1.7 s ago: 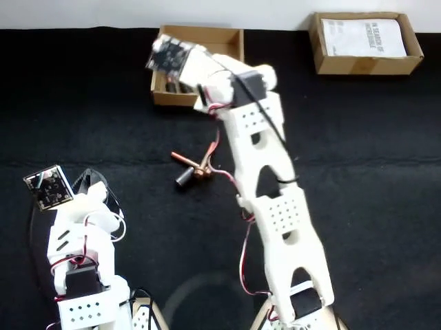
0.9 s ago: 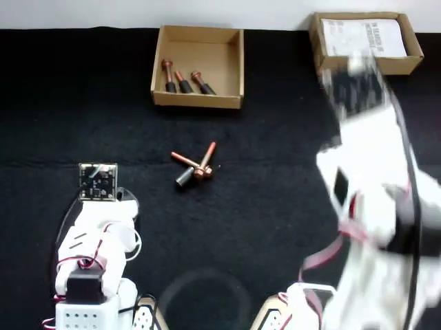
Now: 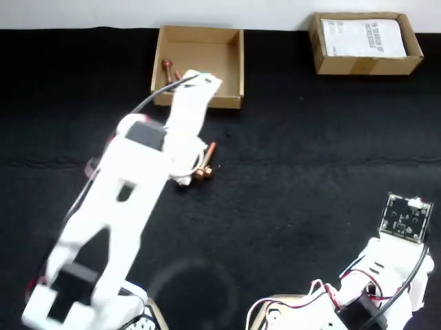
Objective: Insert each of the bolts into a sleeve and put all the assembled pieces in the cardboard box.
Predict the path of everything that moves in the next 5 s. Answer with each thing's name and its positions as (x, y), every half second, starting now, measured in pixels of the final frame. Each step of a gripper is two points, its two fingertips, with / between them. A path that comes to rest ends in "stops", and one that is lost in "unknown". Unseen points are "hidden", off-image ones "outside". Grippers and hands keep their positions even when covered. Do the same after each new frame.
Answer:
copper bolt: (205, 161) (205, 161) (205, 160) (205, 159) (207, 154) hidden hidden hidden (166, 136) stops
left gripper: (172, 153)/(189, 158) (187, 154)/(206, 160) (196, 156)/(215, 161) (198, 158)/(212, 162) (201, 154)/(210, 157) (197, 148)/(210, 152) (194, 143)/(211, 148) (190, 142)/(205, 153) (189, 145)/(200, 162) (193, 151)/(199, 165) (196, 157)/(200, 167)
right gripper: (405, 208)/(416, 212) (403, 208)/(414, 212) (401, 208)/(412, 211) (398, 206)/(409, 209) (396, 204)/(407, 207) (392, 201)/(403, 204) (389, 198)/(400, 200) (388, 196)/(399, 198) (386, 195)/(397, 196) (383, 194)/(394, 195) (381, 192)/(392, 194)

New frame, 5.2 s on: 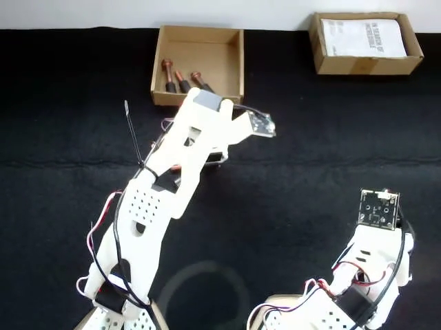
copper bolt: (192, 164) (211, 130) (224, 82) (210, 84) (214, 109) (233, 115) (239, 119) (242, 125) (244, 134) (243, 153) (248, 162)
black sleeve: (385, 194) (340, 178) (282, 170) (252, 170) (243, 169) (239, 168) (240, 168) (241, 168) (243, 169) (243, 169) (250, 167)
left gripper: (197, 160)/(200, 168) (212, 121)/(218, 125) (221, 75)/(229, 77) (205, 79)/(216, 82) (209, 104)/(220, 107) (228, 109)/(239, 112) (235, 112)/(246, 116) (238, 119)/(249, 122) (239, 129)/(250, 132) (237, 153)/(249, 157) (226, 184)/(236, 188)
right gripper: (380, 192)/(391, 193) (334, 173)/(347, 173) (275, 165)/(289, 163) (243, 166)/(258, 162) (234, 165)/(249, 160) (230, 164)/(246, 159) (231, 164)/(247, 159) (232, 165)/(248, 160) (234, 165)/(250, 160) (234, 165)/(250, 160) (240, 162)/(257, 158)

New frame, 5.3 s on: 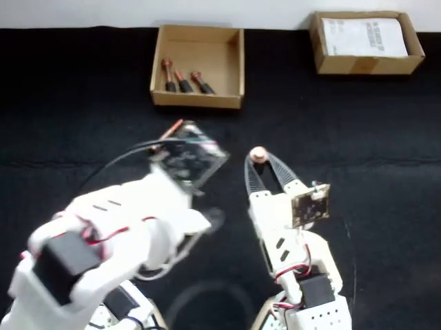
copper bolt: (258, 159) (261, 131) hidden hidden hidden hidden hidden hidden (211, 76) stops
black sleeve: (259, 165) (262, 140) hidden hidden hidden hidden hidden (229, 72) stops
left gripper: (213, 209)/(218, 212) (118, 175)/(123, 177) (109, 176)/(114, 178) (99, 178)/(105, 179) (90, 179)/(95, 179) (91, 182)/(96, 183) stops
right gripper: (249, 158)/(267, 155) (252, 128)/(270, 124) (241, 112)/(254, 106) (230, 95)/(238, 88) (219, 79)/(222, 69) (223, 78)/(224, 66) (220, 86)/(224, 72) (209, 107)/(222, 89) (185, 153)/(193, 136) (184, 180)/(183, 161) (188, 184)/(181, 170)

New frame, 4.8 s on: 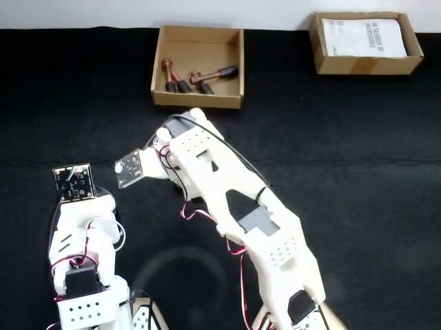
black sleeve: hidden hidden hidden hidden hidden (245, 160) (278, 205) (283, 217) (283, 220) (283, 236) (283, 239)
left gripper: (92, 185)/(96, 186) (92, 185)/(96, 186) (96, 186)/(101, 187) (100, 188)/(105, 188) (116, 189)/(120, 190) (132, 178)/(136, 179) (138, 159)/(142, 160) (120, 141)/(126, 141) (123, 123)/(136, 126) (131, 139)/(146, 136) (131, 138)/(145, 133)
right gripper: (189, 186)/(181, 170) (186, 181)/(181, 171) (193, 154)/(192, 144) (199, 127)/(204, 117) (209, 115)/(217, 105) (241, 164)/(250, 154) (274, 210)/(282, 200) (278, 221)/(287, 210) (278, 224)/(287, 214) (278, 240)/(287, 229) (278, 243)/(287, 233)

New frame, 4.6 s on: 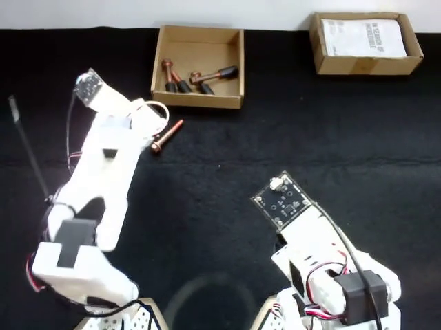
copper bolt: (166, 136) (161, 127) (155, 118) (153, 110) (152, 106) (152, 106) (153, 105) (153, 105) (162, 110) (176, 98) (172, 57)
black sleeve: (283, 239) (283, 239) (283, 239) (283, 239) (283, 239) (283, 239) (281, 238) (279, 236) (285, 220) (296, 191) (298, 167)
left gripper: (132, 144)/(148, 139) (131, 136)/(144, 131) (130, 129)/(140, 123) (132, 120)/(141, 112) (135, 115)/(143, 103) (136, 118)/(143, 104) (138, 113)/(143, 102) (141, 107)/(144, 100) (153, 104)/(159, 100) (170, 88)/(179, 87) (167, 51)/(177, 51)
right gripper: (278, 243)/(287, 233) (278, 243)/(287, 233) (278, 243)/(287, 233) (278, 243)/(287, 233) (278, 243)/(287, 233) (278, 243)/(287, 233) (276, 242)/(285, 232) (274, 240)/(284, 230) (279, 222)/(290, 214) (288, 191)/(302, 187) (288, 163)/(304, 167)

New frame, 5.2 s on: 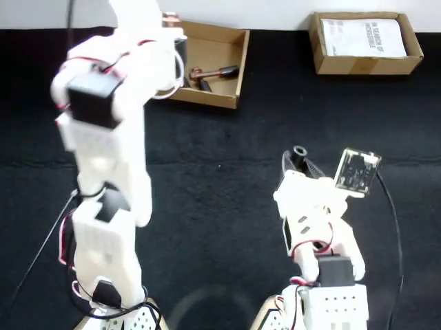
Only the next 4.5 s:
copper bolt: (171, 41) (161, 70) (150, 98) (186, 109) (232, 115) (262, 127) (266, 147) (270, 167) (276, 173) (287, 158)
black sleeve: (298, 157) (291, 165) (283, 174) (277, 177) (271, 180) (268, 182) (268, 183) (269, 184) (274, 179) (286, 166)
left gripper: (166, 36)/(176, 36) (155, 65)/(166, 66) (145, 93)/(156, 95) (181, 102)/(191, 105) (228, 108)/(238, 111) (258, 119)/(269, 123) (261, 141)/(274, 146) (264, 162)/(279, 169) (239, 170)/(253, 176) (173, 157)/(179, 159)
right gripper: (288, 153)/(305, 159) (280, 161)/(298, 165) (273, 170)/(291, 171) (267, 175)/(285, 174) (261, 179)/(279, 177) (257, 181)/(276, 178) (258, 181)/(277, 178) (259, 181)/(277, 178) (264, 174)/(283, 172) (275, 156)/(295, 156)

